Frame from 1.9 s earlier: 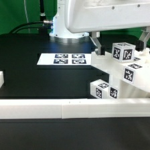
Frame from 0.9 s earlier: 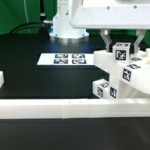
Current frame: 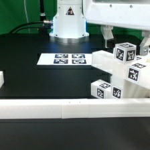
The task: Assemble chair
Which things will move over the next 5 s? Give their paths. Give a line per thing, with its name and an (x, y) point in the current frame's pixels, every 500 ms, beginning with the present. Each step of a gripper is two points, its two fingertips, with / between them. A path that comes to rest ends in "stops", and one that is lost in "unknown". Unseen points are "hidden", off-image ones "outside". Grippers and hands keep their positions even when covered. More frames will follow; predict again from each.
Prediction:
gripper: (113, 48)/(139, 53) (108, 48)/(143, 49) (111, 51)/(144, 49) (111, 52)/(138, 49) (117, 51)/(131, 50) (117, 50)/(131, 51) (121, 49)/(132, 52) (113, 48)/(142, 52) (107, 49)/(143, 50) (105, 52)/(139, 50) (108, 53)/(137, 48)

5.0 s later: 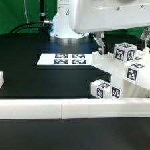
white cube nut with tags: (125, 53) (127, 53) (125, 53) (123, 53) (121, 53) stops
gripper: (108, 53)/(137, 48) (117, 51)/(130, 49) (115, 50)/(130, 50) (118, 50)/(133, 51) (118, 49)/(130, 51) (121, 49)/(130, 52) (116, 48)/(141, 52) (121, 41)/outside (119, 38)/outside (120, 38)/(143, 35) (118, 39)/(141, 36)

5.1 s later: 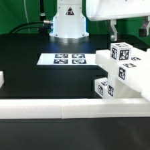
white cube nut with tags: hidden hidden hidden hidden hidden hidden hidden hidden hidden (121, 43) (133, 36)
gripper: (119, 40)/(141, 37) (116, 51)/(135, 48) (111, 51)/(130, 49) (115, 51)/(135, 47) (113, 53)/(133, 49) (108, 58)/(129, 55) (104, 61)/(124, 58) (103, 68)/(123, 65) (109, 67)/(117, 66) (109, 57)/(118, 55) (130, 24)/(140, 23)

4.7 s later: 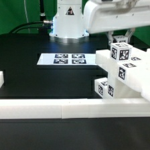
white cube nut with tags: (121, 52) (121, 52) (121, 52) (121, 52) (121, 52) (121, 52) (121, 52) (121, 52) (121, 52) (119, 51) (118, 52)
white cube nut with tags: (121, 43) (141, 32) (148, 30) (148, 37) (149, 42) (149, 42) (148, 43) (148, 43) (147, 43) (147, 45) (147, 46)
gripper: (116, 42)/(125, 41) (139, 24)/(149, 22) (146, 30)/outside (147, 44)/outside (146, 45)/outside (146, 45)/outside (146, 46)/outside (145, 42)/outside (144, 46)/outside (144, 50)/outside (142, 53)/outside

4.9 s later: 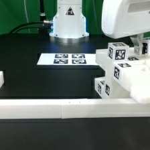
white cube nut with tags: (118, 52) (118, 52) (118, 52) (115, 52) (115, 52) (116, 51) (116, 51) (116, 51) (116, 51) (115, 52) (114, 51)
gripper: (142, 53)/outside (142, 53)/outside (141, 52)/outside (138, 51)/outside (140, 51)/outside (143, 51)/outside (134, 50)/outside (131, 49)/outside (133, 49)/outside (139, 50)/outside (139, 50)/outside

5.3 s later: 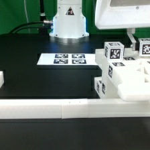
white cube nut with tags: (114, 51) (114, 51) (119, 50) (119, 50) (119, 50) (119, 50) (119, 50) (119, 50) (120, 49) (121, 48) (120, 49)
white chair assembly: (124, 73) (125, 73) (128, 72) (128, 72) stops
gripper: (140, 50)/outside (141, 49)/outside (146, 48)/outside (146, 47)/outside (139, 48)/outside (137, 48)/outside (143, 48)/outside (146, 48)/outside (146, 47)/outside (148, 47)/outside (149, 47)/outside

